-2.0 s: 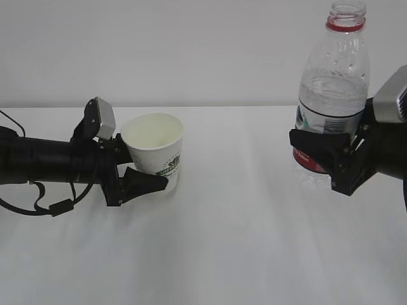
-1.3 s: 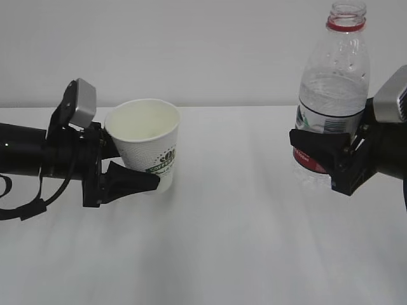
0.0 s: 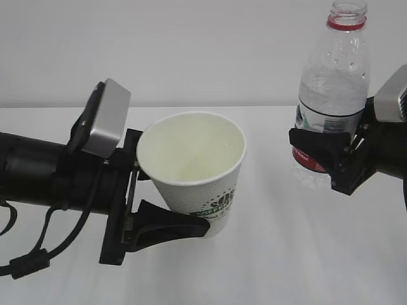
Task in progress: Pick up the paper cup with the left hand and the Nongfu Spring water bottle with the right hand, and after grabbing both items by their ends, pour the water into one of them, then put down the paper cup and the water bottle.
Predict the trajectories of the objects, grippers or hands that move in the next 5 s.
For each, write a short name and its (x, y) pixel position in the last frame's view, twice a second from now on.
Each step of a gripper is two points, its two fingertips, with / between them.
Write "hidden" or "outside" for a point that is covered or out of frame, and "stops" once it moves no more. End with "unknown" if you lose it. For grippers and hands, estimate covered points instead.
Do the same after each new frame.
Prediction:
white paper cup: (194, 171) (194, 161) (203, 176) (218, 177) (220, 161) (221, 160) (221, 160) (223, 161) (227, 164) (244, 174) (244, 167)
clear plastic water bottle: (332, 102) (332, 101) (331, 100) (330, 97) (329, 84) (326, 57) (323, 26) (321, 8) (318, 3) (313, 4) (311, 7)
robot's left gripper: (198, 178)/(200, 220) (197, 170)/(204, 206) (196, 179)/(203, 216) (211, 192)/(220, 232) (217, 171)/(227, 209) (217, 171)/(227, 208) (217, 171)/(227, 208) (217, 171)/(227, 208) (222, 174)/(232, 212) (238, 184)/(249, 227) (236, 178)/(249, 219)
robot's right gripper: (294, 139)/(315, 116) (294, 139)/(315, 116) (294, 140)/(314, 114) (292, 136)/(312, 110) (291, 135)/(311, 107) (291, 105)/(312, 74) (291, 81)/(311, 45) (291, 42)/(311, 2) (291, 34)/outside (291, 39)/outside (291, 40)/outside

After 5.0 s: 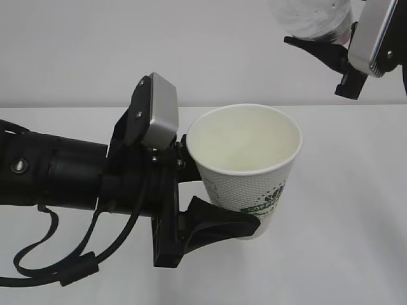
clear plastic water bottle: (312, 6) (310, 13) (309, 19) (309, 23) (307, 26) stops
robot's left gripper: (237, 178)/(249, 219) (236, 175)/(249, 216) (236, 174)/(250, 215) (236, 174)/(250, 214) (236, 174)/(250, 214) (236, 174)/(250, 214) (236, 181)/(248, 223) (236, 182)/(248, 225) stops

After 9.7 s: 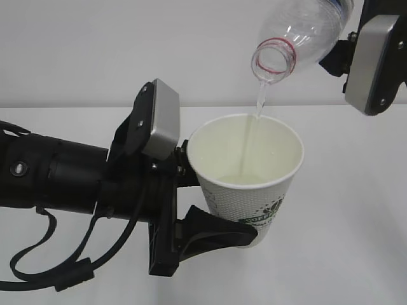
clear plastic water bottle: (305, 31) (305, 31) (305, 31) (305, 32) (305, 33) (305, 34) (304, 38) (303, 41) stops

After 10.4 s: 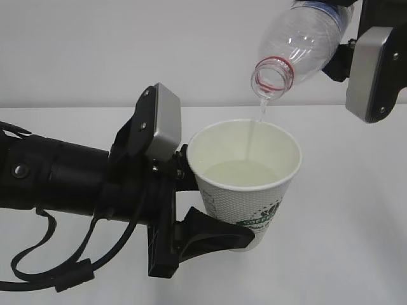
white paper cup: (244, 180) (244, 186) stops
robot's left gripper: (234, 188)/(244, 230) (233, 194)/(244, 235) stops

